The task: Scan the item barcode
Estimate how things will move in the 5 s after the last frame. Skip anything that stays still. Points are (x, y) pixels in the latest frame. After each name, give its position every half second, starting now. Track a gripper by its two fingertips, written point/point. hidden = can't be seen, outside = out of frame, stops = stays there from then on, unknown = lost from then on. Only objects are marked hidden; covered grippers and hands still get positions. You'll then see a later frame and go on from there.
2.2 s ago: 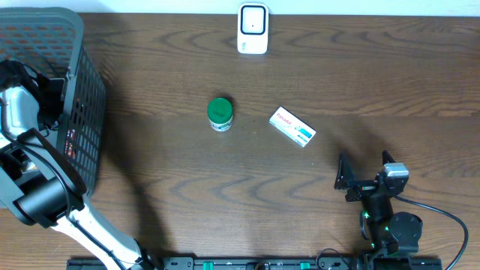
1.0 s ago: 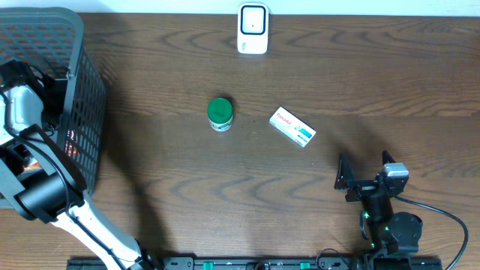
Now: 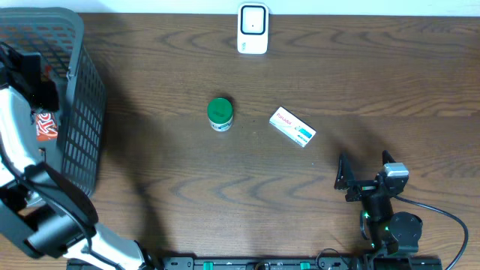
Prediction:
red snack bar: (46, 101) (24, 82) (37, 62) (57, 45) (170, 44) (280, 100) (289, 89) stops
robot's left gripper: (38, 102)/(53, 100) (13, 83)/(31, 79) (34, 66)/(48, 57) (59, 48)/(70, 40) (172, 48)/(185, 46) (244, 91)/(256, 92) (252, 103)/(264, 105) (240, 96)/(265, 100) (128, 42)/(170, 35) outside/(18, 57) (2, 164)/(13, 124)

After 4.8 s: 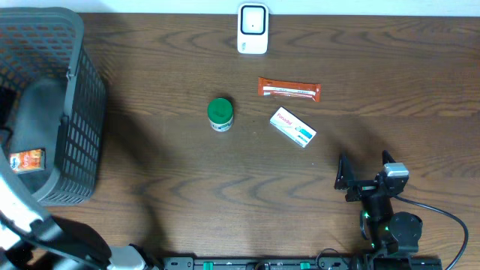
small orange packet: (27, 161) (27, 161) (27, 161) hidden hidden hidden hidden hidden hidden hidden (106, 73)
robot's left gripper: outside/(4, 101) (2, 179)/(10, 142) (6, 186)/(7, 150) (10, 179)/(12, 144) (29, 178)/(33, 145) (30, 170)/(33, 151) (32, 170)/(34, 155) (19, 164)/(21, 148) (6, 135)/(6, 116) (6, 108)/(6, 86) (117, 79)/(123, 63)

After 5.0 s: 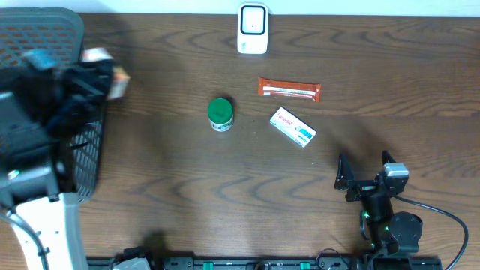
small orange packet: (106, 73) (159, 98) (212, 123) (265, 149) stops
robot's left gripper: (117, 79)/(123, 63) (217, 108)/(234, 100) (257, 145)/(274, 143) (249, 148)/(278, 146) (244, 136)/(277, 136) (209, 127)/(249, 128) (181, 114)/(224, 108) (107, 105)/(150, 90) (15, 124)/(55, 87) outside/(19, 112) outside/(24, 143)

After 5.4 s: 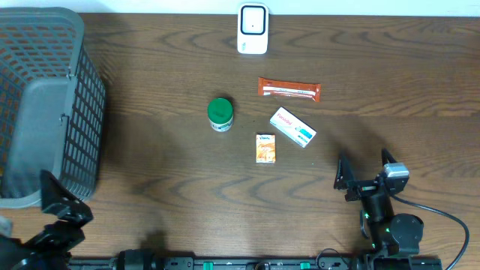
robot's left gripper: outside/(49, 169) (3, 205)/(61, 172) (18, 196)/(72, 165) (25, 194)/(79, 166) (33, 193)/(87, 167) stops
robot's right gripper: (342, 153)/(380, 149) (348, 137)/(393, 126) (318, 81)/(363, 71) (283, 100)/(320, 85) (285, 133)/(317, 116) (279, 134)/(309, 119) (291, 130)/(316, 120) (289, 128)/(313, 114) (277, 135)/(299, 117) (287, 126)/(301, 115) (280, 126)/(291, 120)

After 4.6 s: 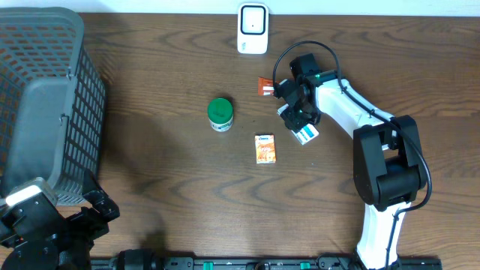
small orange packet: (265, 149) (265, 149) (261, 153) (261, 153) (261, 153) (263, 156) stops
white Panadol box: (298, 124) (284, 128) (271, 137) (271, 137) (271, 137) (272, 136) (272, 135) (270, 133) (271, 126) (270, 112) (270, 104)
robot's right gripper: (288, 125)/(301, 115) (274, 128)/(285, 122) (264, 127)/(280, 124) (258, 126)/(283, 117) (251, 135)/(278, 118) (259, 137)/(277, 126) (260, 133)/(272, 126) (259, 130)/(271, 126) (261, 121)/(271, 120) (263, 104)/(266, 108) (265, 94)/(264, 100)

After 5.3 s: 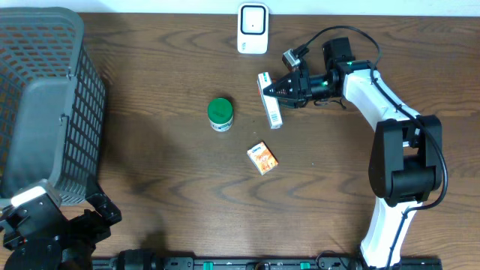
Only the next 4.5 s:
white Panadol box: (270, 100) (265, 77) (235, 83) (216, 87) stops
robot's right gripper: (265, 91)/(264, 95) (260, 66)/(263, 66) (250, 66)/(259, 65) (242, 79)/(263, 77) (232, 88)/(262, 81) (225, 78)/(259, 77) (200, 98)/(236, 99) (185, 94)/(218, 106) (186, 75)/(214, 95) (201, 94)/(232, 113)

